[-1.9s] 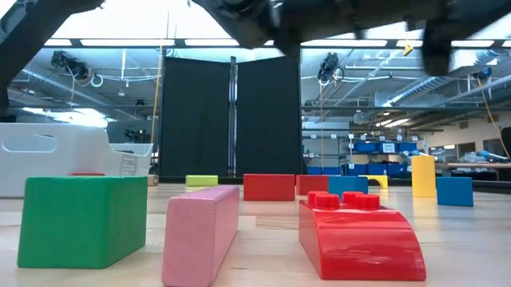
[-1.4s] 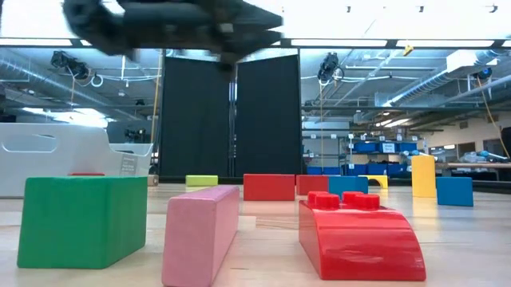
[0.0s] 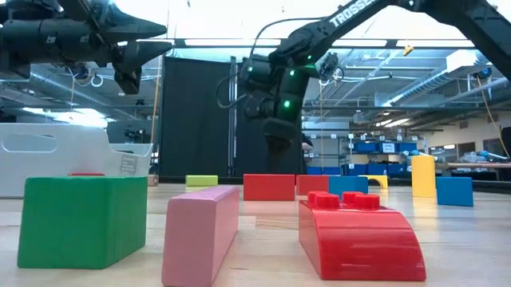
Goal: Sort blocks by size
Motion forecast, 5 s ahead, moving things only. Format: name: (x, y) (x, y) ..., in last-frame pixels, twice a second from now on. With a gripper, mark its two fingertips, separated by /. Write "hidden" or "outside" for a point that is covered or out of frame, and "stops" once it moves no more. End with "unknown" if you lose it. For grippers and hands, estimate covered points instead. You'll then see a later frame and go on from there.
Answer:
robot's left gripper: (172, 44)/(166, 29) (172, 43)/(166, 28) (167, 27)/(160, 11) (150, 1)/outside outside outside outside (153, 33)/(146, 18) (177, 53)/(176, 41) (223, 56)/(225, 45) (250, 88)/(255, 80)
robot's right gripper: (267, 173)/(268, 169) (269, 183)/(271, 179) (261, 183)/(263, 182) (213, 164)/(219, 163) (141, 78)/(152, 84) (90, 95)/(106, 104) (129, 68)/(148, 78) (259, 32)/(269, 41) outside/(342, 5) outside outside

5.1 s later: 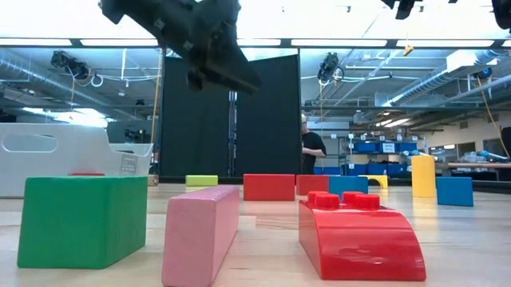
small red block: (86, 188) (86, 188) (86, 188) (86, 188) (86, 188) (86, 188) (88, 187) (114, 151) (155, 93) hidden hidden
robot's left gripper: (257, 95)/(263, 89) (276, 117)/(282, 113) (178, 125)/(167, 128) (139, 130)/(89, 138) (120, 186)/(57, 201) (113, 198)/(54, 211) (94, 200)/(63, 205) (177, 155)/(157, 161) (209, 57)/(202, 53) (133, 118)/(139, 115) (121, 140)/(132, 136)
robot's right gripper: outside outside outside outside outside outside outside outside outside outside (304, 4)/(309, 14)

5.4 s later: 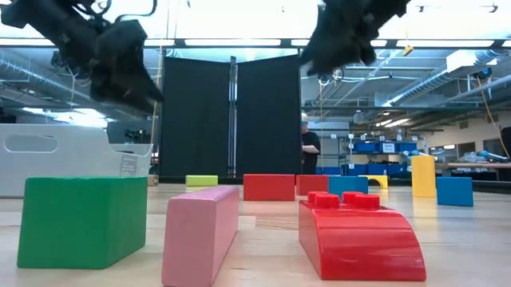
long red block: (269, 187) (269, 187) (269, 187) (269, 187) (269, 187) (269, 187) (269, 187) (269, 187) (269, 187) (271, 186) (283, 178)
robot's left gripper: (156, 109)/(165, 99) (161, 87)/(166, 74) (161, 87)/(166, 74) (161, 86)/(166, 74) (162, 85)/(167, 72) (162, 85)/(167, 72) (162, 85)/(167, 72) (166, 96)/(170, 84) (225, 123)/(230, 117) (262, 165)/(266, 169) (270, 193)/(273, 195)
robot's right gripper: (299, 70)/(308, 79) (317, 147)/(336, 151) (329, 182)/(356, 180) (344, 201)/(357, 199) (389, 94)/(389, 99) outside outside (321, 35)/(321, 51) outside outside outside

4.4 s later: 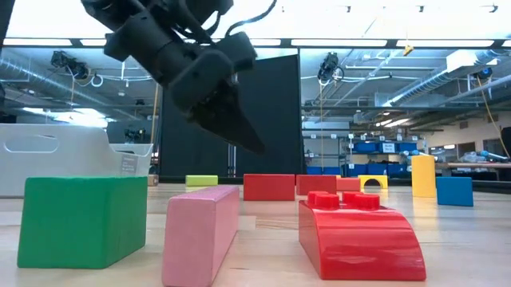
long red block: (269, 187) (281, 179) (336, 118) (406, 33) hidden hidden hidden hidden hidden hidden hidden
robot's left gripper: (262, 155)/(266, 156) (265, 195)/(269, 199) (340, 121)/(343, 117) (495, 23)/(504, 10) outside outside (355, 30)/(357, 15) (210, 64)/(209, 54) (181, 62)/(180, 53) stops
robot's right gripper: outside outside outside outside outside outside outside (336, 80)/(345, 85) (385, 122)/(394, 125) (413, 147)/(424, 146) (411, 167)/(422, 160)

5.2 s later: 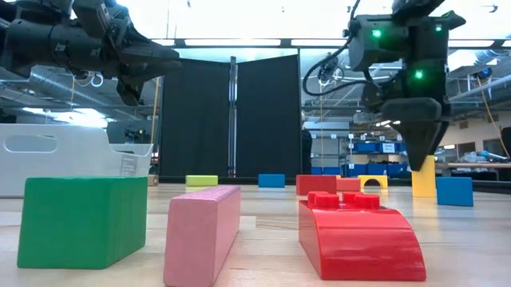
yellow cylinder: (423, 176) (423, 176) (421, 176) (431, 101) hidden hidden hidden hidden hidden hidden hidden
green block: (82, 222) (82, 222) (82, 222) (82, 222) (82, 222) (82, 222) (82, 222) (82, 222) (82, 222) (110, 165) (145, 95)
robot's left gripper: (181, 65)/(179, 56) (181, 66)/(179, 57) (181, 66)/(179, 57) (180, 70)/(179, 61) (180, 71)/(179, 63) (180, 76)/(178, 68) (170, 85)/(141, 67) (159, 169)/(36, 154) (158, 246)/outside (161, 204)/(129, 208) (166, 80)/(170, 76)
robot's right gripper: (418, 172)/(427, 165) (420, 187)/(427, 182) (423, 188)/(427, 185) (417, 117)/(416, 126) outside outside (398, 16)/(388, 46) outside/(324, 5) outside/(324, 2) stops

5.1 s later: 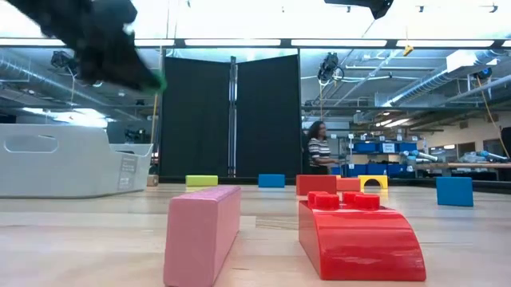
green block: (152, 81) (129, 127) hidden hidden hidden hidden hidden hidden hidden hidden hidden
light red block: (340, 185) (340, 185) (340, 185) (340, 185) (340, 185) (336, 176) (331, 167) hidden hidden hidden hidden
robot's left gripper: (153, 94)/(159, 90) (126, 147)/(136, 143) (163, 95)/(174, 82) (168, 62)/(173, 45) (166, 64)/(170, 48) (165, 66)/(169, 51) (170, 74)/(175, 59) (192, 95)/(197, 82) (195, 99)/(201, 85) (197, 95)/(202, 79) (207, 109)/(216, 98)
robot's right gripper: outside/(324, 1) outside/(324, 1) (315, 16)/(317, 30) (320, 121)/(330, 123) (339, 172)/(349, 169) (343, 193)/(349, 189) (334, 170)/(336, 170) (480, 24)/(469, 39) outside outside/(494, 81) outside

